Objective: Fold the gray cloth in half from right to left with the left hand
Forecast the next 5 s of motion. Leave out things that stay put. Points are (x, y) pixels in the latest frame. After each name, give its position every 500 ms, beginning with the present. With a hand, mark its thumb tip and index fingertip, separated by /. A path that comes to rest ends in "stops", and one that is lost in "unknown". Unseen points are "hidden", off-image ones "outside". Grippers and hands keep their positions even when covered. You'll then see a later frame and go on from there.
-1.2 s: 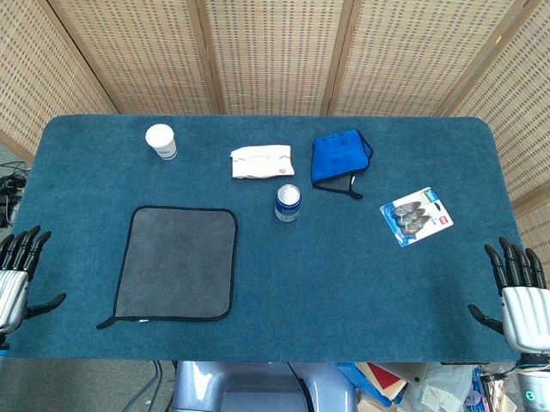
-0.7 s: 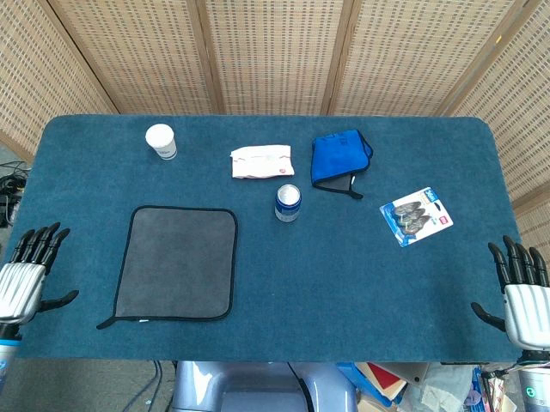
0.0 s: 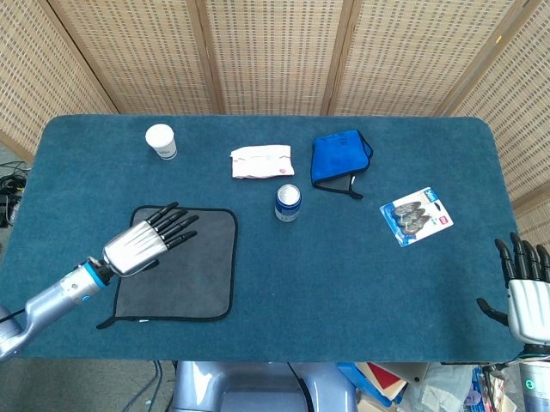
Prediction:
gray cloth with green underside: (176, 263) (176, 263) (176, 263) (176, 263) (176, 263) (176, 263) (176, 263) (175, 263) (174, 263) (170, 263) (163, 262)
left robot hand: (158, 263)/(197, 233) (203, 257)/(225, 246) (223, 255)/(241, 249) (230, 258)/(246, 253) (233, 260)/(249, 255) (234, 259)/(249, 256) (235, 258)/(246, 254) (231, 257)/(239, 255) (223, 255)/(230, 253) (209, 253)/(216, 251) (190, 250)/(198, 248)

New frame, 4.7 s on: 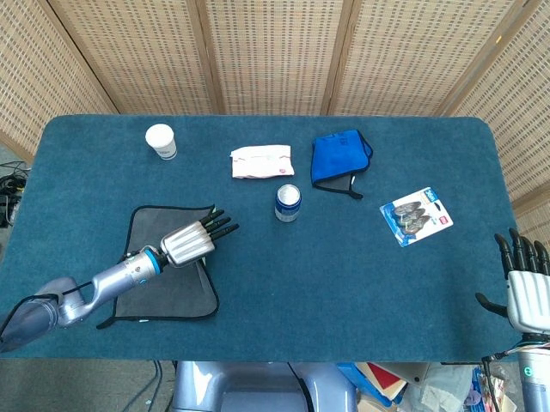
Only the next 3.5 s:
gray cloth with green underside: (168, 263) (161, 262) (156, 262) (151, 262) stops
left robot hand: (203, 252)/(210, 251) (181, 249)/(190, 245) (160, 250)/(169, 245) (144, 251)/(153, 247) (137, 251)/(146, 247) (134, 251)/(149, 241) (123, 253)/(158, 226) (116, 256)/(137, 212)
right robot hand: (476, 294)/(496, 234) (474, 294)/(493, 235) (472, 296)/(490, 236) (470, 296)/(487, 237) stops

